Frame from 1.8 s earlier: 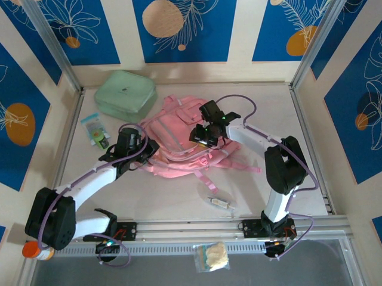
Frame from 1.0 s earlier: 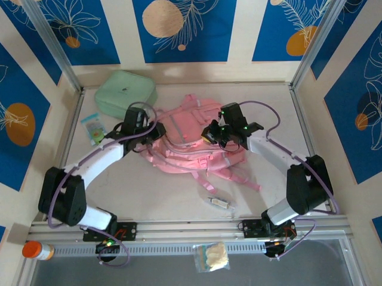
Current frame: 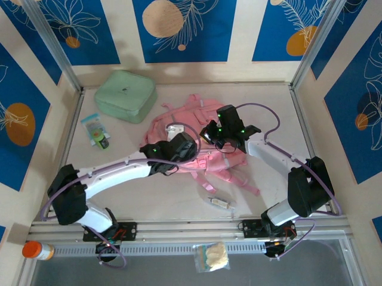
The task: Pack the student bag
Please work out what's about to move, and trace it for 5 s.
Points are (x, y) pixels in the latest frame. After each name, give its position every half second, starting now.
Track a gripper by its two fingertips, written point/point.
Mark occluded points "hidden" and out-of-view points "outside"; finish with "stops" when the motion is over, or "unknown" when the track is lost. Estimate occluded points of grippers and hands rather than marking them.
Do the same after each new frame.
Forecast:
robot's left gripper: (170, 146)/(191, 147) (170, 145)/(192, 142) (161, 150)/(179, 148) (171, 143)/(182, 144) (173, 145)/(182, 147) (175, 145)/(177, 146) (176, 146)/(177, 146) (185, 150)/(185, 150) (184, 152)/(184, 152) (186, 153)/(186, 153) (193, 154)/(193, 154)
robot's right gripper: (202, 135)/(202, 135) (202, 134)/(202, 134) (201, 134)/(201, 134) (201, 134)/(201, 135) (201, 134)/(201, 134) (200, 133)/(200, 133) (198, 126)/(198, 127) (207, 120)/(207, 120) (208, 120)/(214, 126) (192, 140)/(197, 145) (196, 141)/(196, 141)

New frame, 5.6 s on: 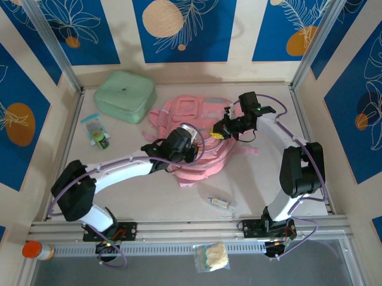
white tube in clear packaging: (220, 203) (220, 203) (220, 203) (220, 203) (220, 203) (220, 203) (218, 203) (216, 204) (211, 203) (204, 202) (198, 202)
robot's left gripper: (196, 149)/(196, 149) (172, 146)/(172, 146) (183, 149)/(183, 150) (176, 142)/(176, 142) (170, 139)/(175, 142) (170, 160)/(182, 164) (178, 186)/(192, 190) (169, 186)/(187, 189) (156, 183)/(175, 184) (150, 184)/(169, 184) (149, 185)/(167, 184)
robot's right gripper: (212, 134)/(212, 134) (219, 126)/(220, 126) (228, 121)/(228, 121) (227, 119)/(227, 119) (225, 119)/(228, 122) (229, 145)/(243, 151) (227, 193)/(249, 199) (217, 201)/(238, 208) (191, 196)/(212, 200) (197, 204)/(216, 196) (192, 212)/(210, 199)

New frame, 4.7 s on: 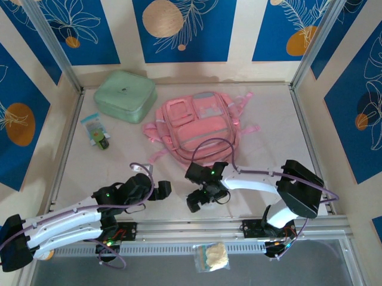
white tube in clear packaging: (201, 202) (196, 203) (195, 204) (195, 205) (195, 204) (212, 184) (227, 165) (234, 161) (235, 159) (233, 157) (232, 154)
robot's left gripper: (149, 185)/(168, 184) (148, 185)/(167, 184) (147, 185)/(166, 183) (148, 185)/(166, 183) (147, 185)/(166, 183) (147, 164)/(168, 165) (176, 141)/(188, 152) (193, 139)/(201, 151) (197, 136)/(203, 146) (196, 135)/(200, 140) (200, 137)/(200, 137)
robot's right gripper: (196, 207)/(215, 196) (187, 214)/(204, 200) (195, 213)/(205, 203) (195, 211)/(203, 204) (195, 210)/(202, 204) (202, 189)/(211, 186) (226, 173)/(234, 173) (232, 167)/(240, 168) (232, 165)/(240, 167) (230, 164)/(238, 166) (229, 161)/(237, 162)

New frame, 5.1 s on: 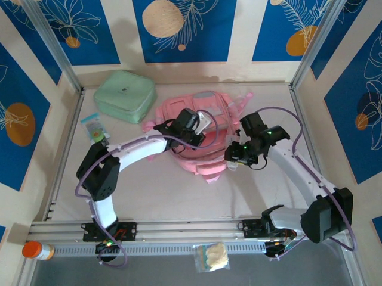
pink backpack: (198, 131) (210, 142) stops
robot's left gripper: (202, 137)/(202, 137) (220, 140)/(220, 140) (221, 139)/(222, 139) (221, 140)/(221, 140) (205, 142)/(215, 143) (184, 148)/(192, 145) (186, 148)/(192, 146) (184, 151)/(189, 149) stops
robot's right gripper: (229, 159)/(237, 161) (233, 150)/(241, 152) (227, 146)/(237, 150) (226, 143)/(230, 146) (235, 149)/(244, 154) (208, 169)/(222, 172) (198, 161)/(209, 167) (199, 162)/(206, 168) (209, 169)/(213, 171) (206, 168)/(214, 170) (205, 159)/(217, 163)

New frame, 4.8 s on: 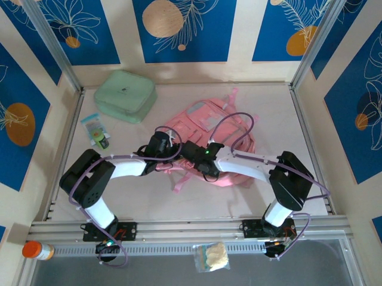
robot's left gripper: (184, 152)/(189, 150) (185, 153)/(188, 152) (185, 153)/(188, 152) (184, 154)/(187, 153) (184, 154)/(187, 153) (183, 154)/(185, 152) (183, 153)/(185, 152) (184, 153)/(189, 151) (194, 152)/(200, 150) (193, 155)/(199, 152) (199, 151)/(199, 151)
robot's right gripper: (205, 163)/(214, 166) (204, 159)/(216, 164) (210, 164)/(219, 167) (205, 164)/(216, 169) (202, 160)/(216, 169) (203, 163)/(218, 173) (215, 170)/(229, 176) (206, 162)/(223, 170) (214, 161)/(231, 170) (216, 161)/(233, 171) (212, 165)/(228, 174)

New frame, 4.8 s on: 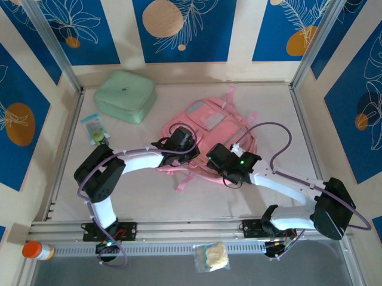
robot's left gripper: (198, 152)/(198, 152) (199, 148)/(199, 148) (197, 146)/(197, 146) (197, 146)/(197, 146) (197, 146)/(197, 146) (197, 145)/(197, 145) (194, 145)/(194, 145) (179, 142)/(179, 142) (169, 131)/(176, 127) (172, 152)/(179, 146) (179, 151)/(179, 151)
robot's right gripper: (215, 162)/(232, 172) (205, 160)/(222, 169) (212, 163)/(226, 170) (210, 163)/(225, 169) (211, 162)/(225, 167) (213, 164)/(220, 165) (215, 165)/(217, 165) (214, 164)/(214, 164) (189, 165)/(189, 165) stops

